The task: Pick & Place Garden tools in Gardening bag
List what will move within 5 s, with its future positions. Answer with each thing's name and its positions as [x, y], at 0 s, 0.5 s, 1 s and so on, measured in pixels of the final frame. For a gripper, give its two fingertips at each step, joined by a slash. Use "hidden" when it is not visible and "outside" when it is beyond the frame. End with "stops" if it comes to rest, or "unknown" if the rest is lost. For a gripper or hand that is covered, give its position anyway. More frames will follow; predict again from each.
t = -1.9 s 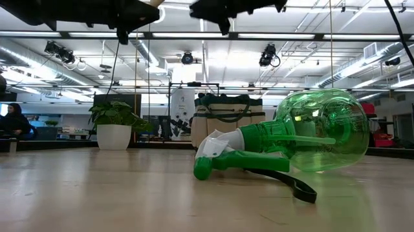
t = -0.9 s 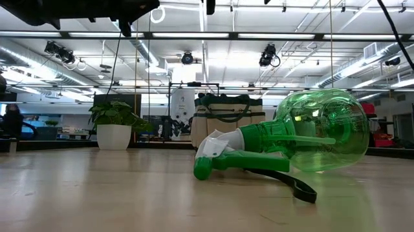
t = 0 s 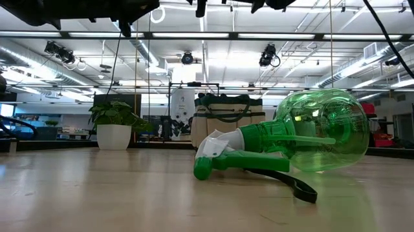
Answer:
wooden-handled hand rake: hidden hidden hidden hidden hidden hidden hidden hidden hidden [194, 15] [212, 44]
robot's left gripper: [159, 1]/outside [159, 0]/outside [159, 1]/outside [159, 1]/outside [159, 1]/outside [159, 1]/outside [159, 4]/outside [159, 6]/outside [160, 8]/[158, 1] stops
robot's right gripper: outside outside outside outside outside outside outside outside outside [193, 10]/[195, 13] [209, 44]/[211, 45]

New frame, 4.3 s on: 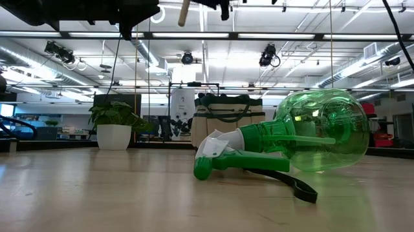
wooden-handled hand rake: [186, 4] [205, 33] [221, 59] [228, 75] [231, 85] [233, 95] [234, 100] hidden hidden hidden hidden
robot's right gripper: outside [203, 33]/[205, 34] [219, 57]/[220, 58] [226, 79]/[228, 79] [235, 97]/[236, 97] [233, 98]/[235, 98] [235, 100]/[237, 101] [234, 100]/[237, 100] [225, 82]/[228, 83] [230, 74]/[232, 77] [233, 56]/[235, 63]

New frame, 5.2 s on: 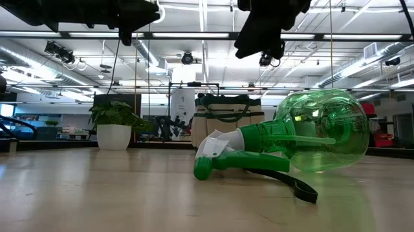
robot's left gripper: [160, 15]/[158, 8] [159, 20]/[158, 13] [159, 23]/[158, 17] stops
robot's right gripper: [237, 50]/[239, 58] [249, 50]/[248, 60] [249, 60]/[246, 71] [256, 88]/[251, 95] [268, 99]/[261, 105] [264, 98]/[253, 108] [260, 104]/[247, 114] [259, 115]/[246, 122] [262, 130]/[250, 133] [264, 142]/[252, 143] [268, 154]/[257, 153]

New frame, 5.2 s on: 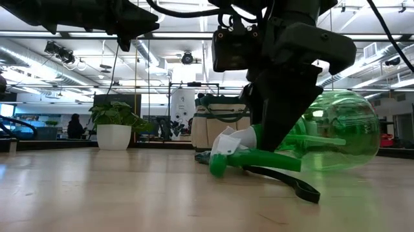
green spray bottle: [301, 134] [279, 104] [255, 78] [230, 60] [225, 54] [223, 52] [223, 46] [227, 51] [233, 58] [243, 65] [243, 68]
robot's right gripper: [265, 154]/[257, 153] [256, 135]/[251, 138] [215, 78]/[215, 83] [199, 55]/[202, 58] [198, 47]/[202, 49] [197, 47]/[202, 49] [200, 43]/[205, 44] [208, 34]/[213, 39] [217, 45]/[222, 49] [231, 52]/[235, 57] [235, 54]/[239, 59]

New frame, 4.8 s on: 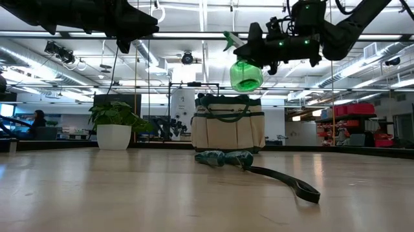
green spray bottle: [245, 66] [242, 72] [241, 88] [242, 91] [241, 94] [238, 100] [239, 104] [235, 101] stops
robot's right gripper: [234, 53]/[237, 58] [232, 60]/[236, 65] [230, 75]/[234, 80] [231, 77]/[235, 82] [230, 84]/[234, 88] [225, 92]/[229, 96] [223, 94]/[228, 99] [220, 89]/[223, 95] [220, 90]/[223, 96] [238, 76]/[241, 82] [242, 82]/[246, 88]

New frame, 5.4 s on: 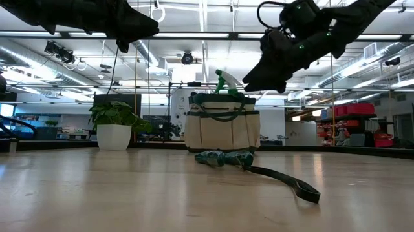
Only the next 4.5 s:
robot's left gripper: [159, 30]/[158, 25] [159, 30]/[158, 25] [152, 12]/[147, 3] [164, 29]/[158, 21] [185, 68]/[179, 61] [211, 112]/[202, 113] [212, 121]/[198, 128] [221, 129]/[208, 136] [221, 148]/[208, 156] [228, 159]/[216, 167]
robot's right gripper: [243, 82]/[245, 90] [252, 77]/[253, 88] [255, 64]/[256, 78] [252, 60]/[252, 74] stops

